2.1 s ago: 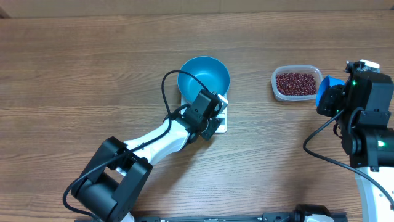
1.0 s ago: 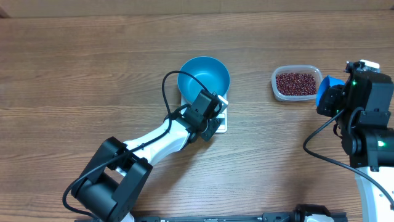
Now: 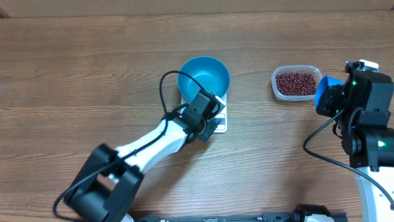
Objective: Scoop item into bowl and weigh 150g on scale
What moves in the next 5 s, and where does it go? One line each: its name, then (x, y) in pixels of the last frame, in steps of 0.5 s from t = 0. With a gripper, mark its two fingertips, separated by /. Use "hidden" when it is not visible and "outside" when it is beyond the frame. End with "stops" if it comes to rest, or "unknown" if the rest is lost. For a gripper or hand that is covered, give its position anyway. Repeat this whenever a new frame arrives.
blue plastic scoop: (329, 91) (328, 91) (326, 92) (326, 92) (326, 92) (326, 92) (325, 91) (322, 85) (320, 76) (310, 78) (300, 78)
robot's left gripper: (205, 121)/(205, 121) (185, 113)/(209, 133) (174, 116)/(200, 136) (181, 113)/(205, 139) (177, 121)/(201, 141) (177, 120)/(202, 138) stops
robot's right gripper: (334, 90)/(334, 90) (333, 90)/(333, 90) (330, 90)/(330, 90) (330, 89)/(330, 89) (330, 89)/(330, 89) (330, 89)/(330, 89) (330, 89)/(330, 89) (327, 82)/(327, 82) (323, 66)/(323, 66) (312, 67)/(312, 67) (310, 71)/(310, 71)

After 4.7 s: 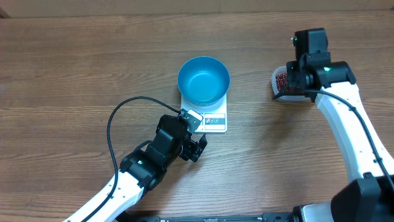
blue plastic scoop: (302, 78) (298, 78) (294, 79) (291, 79) (289, 80) (296, 81) (302, 83) stops
robot's right gripper: (308, 69)/(308, 69) (308, 71)/(308, 71) (302, 74)/(302, 74) (295, 75)/(295, 75) (294, 77)/(294, 77) (292, 79)/(292, 79) (295, 79)/(295, 79) (294, 81)/(294, 81) (295, 81)/(295, 81) (295, 81)/(295, 81) (304, 81)/(304, 81)

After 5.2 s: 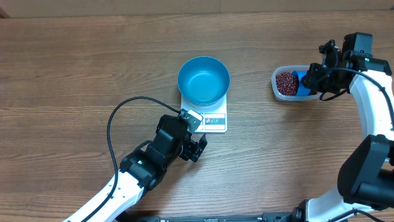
robot's right gripper: (303, 82)/(303, 82) (300, 83)/(300, 83) (304, 84)/(304, 84) (305, 85)/(305, 85) (304, 85)/(304, 85) (306, 86)/(306, 86) (310, 86)/(310, 86) (316, 86)/(316, 86) (315, 85)/(315, 85) (316, 83)/(316, 83) (321, 82)/(321, 82)

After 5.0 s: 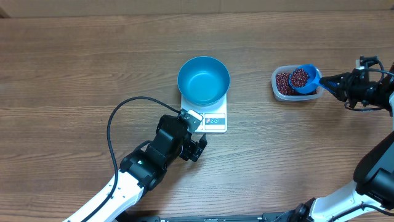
blue plastic scoop: (307, 79) (304, 72) (277, 64) (244, 62) (221, 70) (212, 72) (212, 72) (210, 74) (209, 75) (210, 74) hidden
robot's right gripper: (321, 82)/(321, 82) (319, 75)/(319, 75) (294, 62)/(294, 62) (257, 64)/(257, 64) (229, 70)/(229, 70) (216, 74)/(216, 74) (218, 72)/(218, 72) (212, 78)/(212, 78) (214, 76)/(214, 76) (216, 70)/(216, 70) (272, 49)/(272, 49)

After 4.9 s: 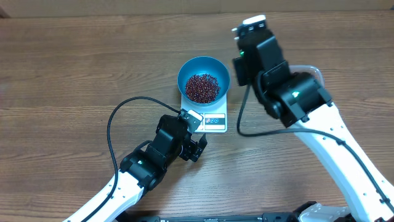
blue plastic scoop: hidden (329, 37) hidden hidden hidden (291, 83) (292, 83) (292, 83) (294, 83) (295, 83) (299, 78)
robot's right gripper: (255, 52)/(255, 52) (320, 50)/(320, 50) (303, 70)/(303, 70) (300, 79)/(300, 79) (294, 81)/(294, 81) (286, 84)/(286, 84) (285, 84)/(285, 84) (286, 82)/(286, 82) (294, 83)/(294, 83) (303, 84)/(303, 84) (304, 82)/(304, 82)

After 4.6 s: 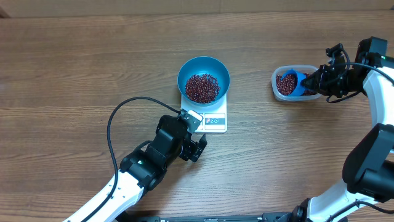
blue plastic scoop: (295, 83) (300, 76) (306, 70) (311, 64) (286, 59) (251, 57) (222, 63) (214, 70) (213, 73) (210, 75) (208, 75)
robot's right gripper: (303, 84)/(303, 84) (309, 82)/(309, 82) (330, 77)/(330, 77) (329, 70)/(329, 70) (312, 63)/(312, 63) (271, 60)/(271, 60) (233, 65)/(233, 65) (222, 72)/(222, 72) (220, 76)/(220, 76) (212, 80)/(212, 80) (215, 81)/(215, 81)

